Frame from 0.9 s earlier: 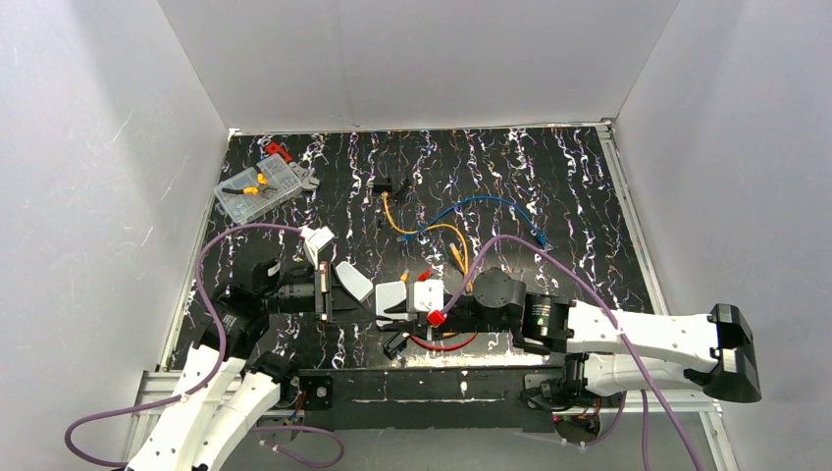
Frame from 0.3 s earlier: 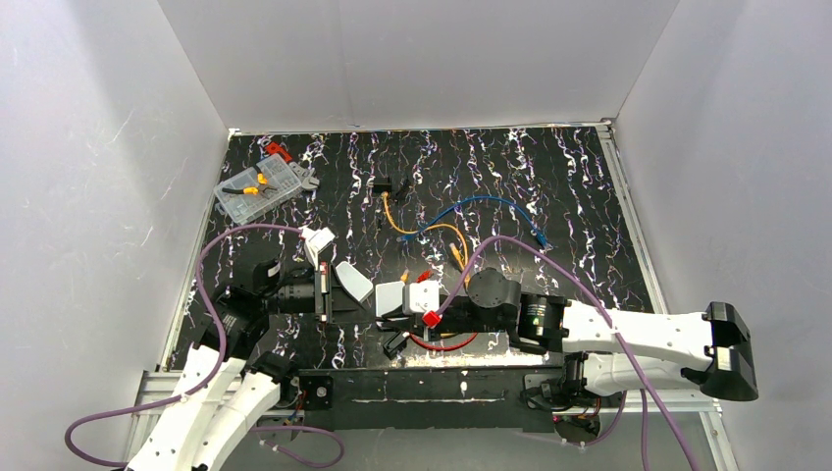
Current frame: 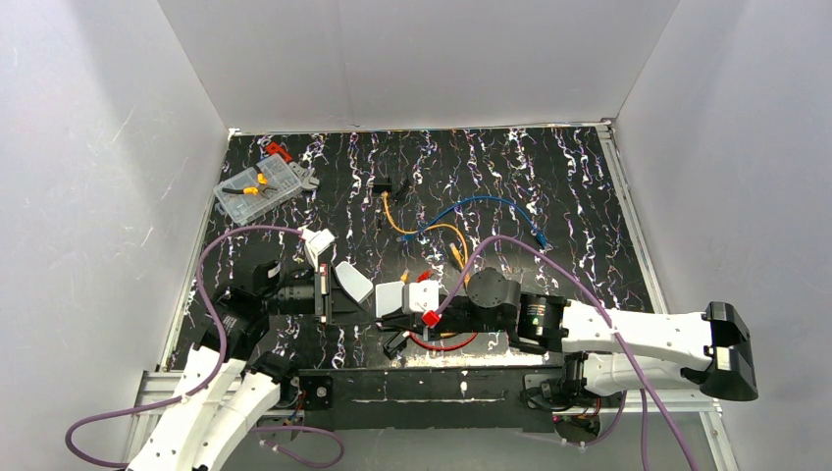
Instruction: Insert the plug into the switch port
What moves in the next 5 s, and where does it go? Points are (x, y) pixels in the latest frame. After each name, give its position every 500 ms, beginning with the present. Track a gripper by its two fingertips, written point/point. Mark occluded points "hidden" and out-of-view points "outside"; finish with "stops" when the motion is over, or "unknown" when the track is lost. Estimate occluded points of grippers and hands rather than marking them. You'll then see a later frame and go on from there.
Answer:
black power adapter plug: (395, 345) (405, 348) (437, 345) (456, 307) (464, 301) (486, 302) (503, 308) (496, 307) (487, 304) stops
robot's left gripper: (375, 318)/(375, 318) (372, 316)/(379, 316) (367, 309)/(382, 307) (368, 315)/(388, 303) (369, 320)/(391, 304) (367, 318)/(391, 301) (361, 306)/(388, 290) (363, 276)/(391, 261) (375, 279)/(405, 271) (369, 301)/(405, 301) (375, 307)/(411, 309)
robot's right gripper: (381, 321)/(381, 320) (388, 319)/(388, 319) (428, 293)/(428, 293) (467, 260)/(467, 260) (494, 251)/(494, 251) (508, 245)/(508, 245) (510, 247)/(510, 247) (499, 264)/(499, 264) stops

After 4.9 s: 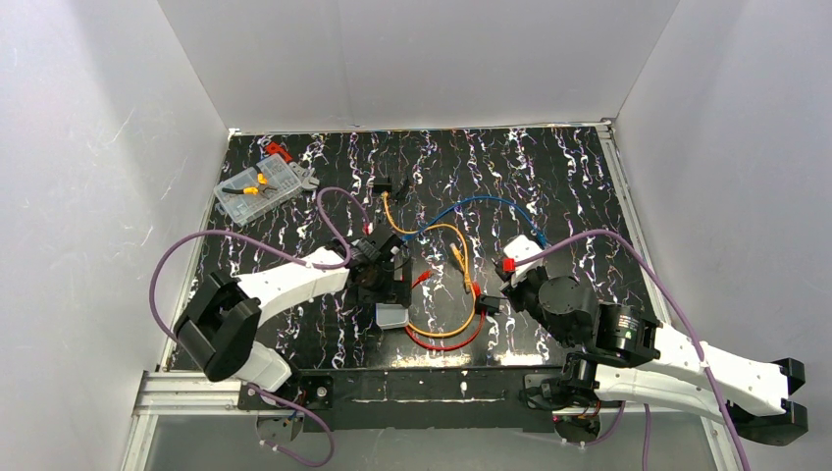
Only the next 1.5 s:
robot's left gripper: (373, 305)/(408, 306) (378, 306)/(412, 308) (380, 307)/(405, 310) (367, 305)/(392, 314)

